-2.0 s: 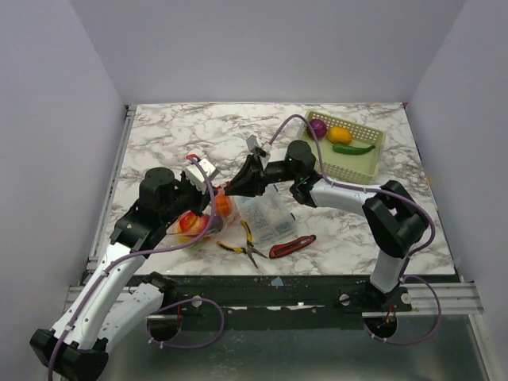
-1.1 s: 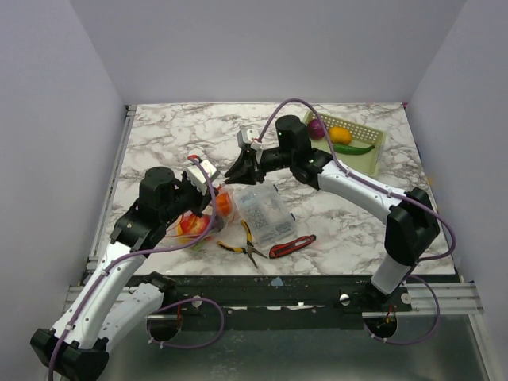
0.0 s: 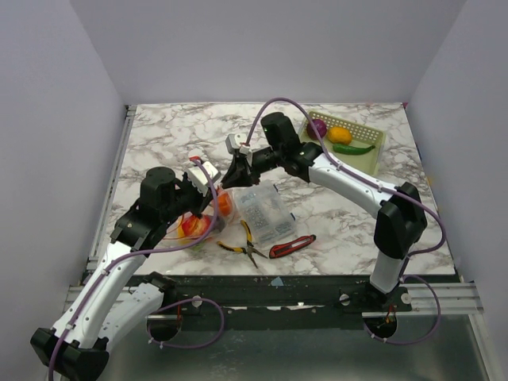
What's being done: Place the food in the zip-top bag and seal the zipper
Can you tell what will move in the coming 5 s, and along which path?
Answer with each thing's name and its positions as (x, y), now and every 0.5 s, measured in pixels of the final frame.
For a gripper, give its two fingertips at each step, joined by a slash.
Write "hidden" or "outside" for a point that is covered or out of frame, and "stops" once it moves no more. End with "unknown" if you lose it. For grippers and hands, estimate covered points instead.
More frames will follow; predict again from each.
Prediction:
robot's right gripper: (222, 188)/(221, 185) (219, 195)/(217, 188) (222, 194)/(220, 186) (221, 192)/(220, 185) (222, 190)/(221, 183) (221, 185)/(220, 185) (217, 190)/(217, 190) (224, 195)/(223, 185) (231, 190)/(231, 179) (225, 186)/(225, 182) (223, 189)/(223, 189)

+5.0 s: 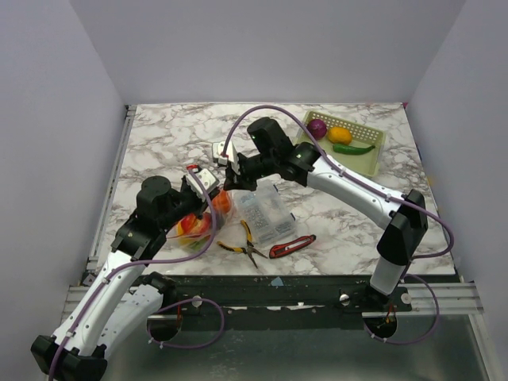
zip-top bag of food: (202, 219) (202, 219) (202, 218) (200, 214) (205, 199) (211, 179) (216, 157) (214, 151) (187, 160) (173, 166) (172, 166)
robot's left gripper: (220, 189)/(221, 190) (220, 183)/(225, 189) (222, 184)/(223, 185) (212, 185)/(213, 186) (199, 192)/(200, 193) (184, 194)/(185, 194) (152, 175)/(182, 181) (149, 178)/(179, 183) (151, 178)/(181, 184) (151, 177)/(182, 183) (135, 168)/(172, 171)
robot's right gripper: (223, 189)/(223, 189) (221, 190)/(221, 190) (222, 188)/(222, 188) (217, 175)/(217, 175) (222, 153)/(222, 153) (230, 137)/(230, 137) (235, 113)/(235, 113) (231, 118)/(231, 118) (188, 131)/(197, 129) (226, 131)/(252, 121) (332, 145)/(365, 142)

